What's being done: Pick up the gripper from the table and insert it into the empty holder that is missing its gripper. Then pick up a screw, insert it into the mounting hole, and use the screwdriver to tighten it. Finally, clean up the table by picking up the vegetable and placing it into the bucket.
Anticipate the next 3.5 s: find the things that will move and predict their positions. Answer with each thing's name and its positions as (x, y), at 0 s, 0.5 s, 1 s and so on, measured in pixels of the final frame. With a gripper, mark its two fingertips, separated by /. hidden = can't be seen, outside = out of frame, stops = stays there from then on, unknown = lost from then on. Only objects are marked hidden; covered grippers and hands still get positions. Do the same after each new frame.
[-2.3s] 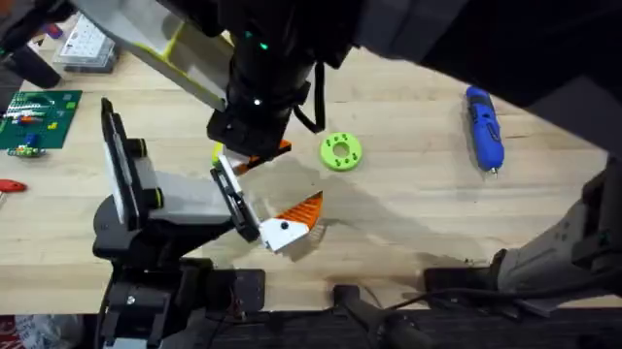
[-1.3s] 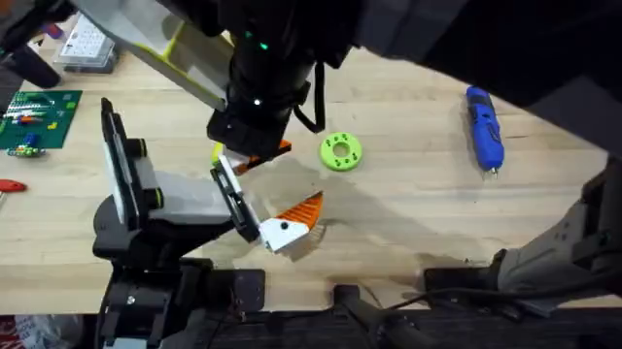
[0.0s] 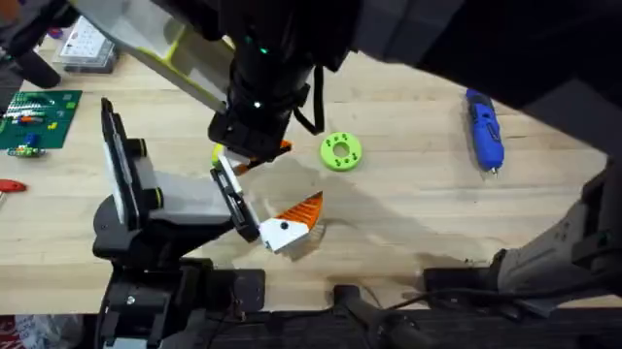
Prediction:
right gripper: (240, 159)/(251, 167) (240, 159)/(251, 167) (240, 159)/(250, 167) (239, 160)/(249, 168) (239, 160)/(249, 168) (239, 160)/(249, 168) (247, 171)/(261, 179) (255, 182)/(274, 190)

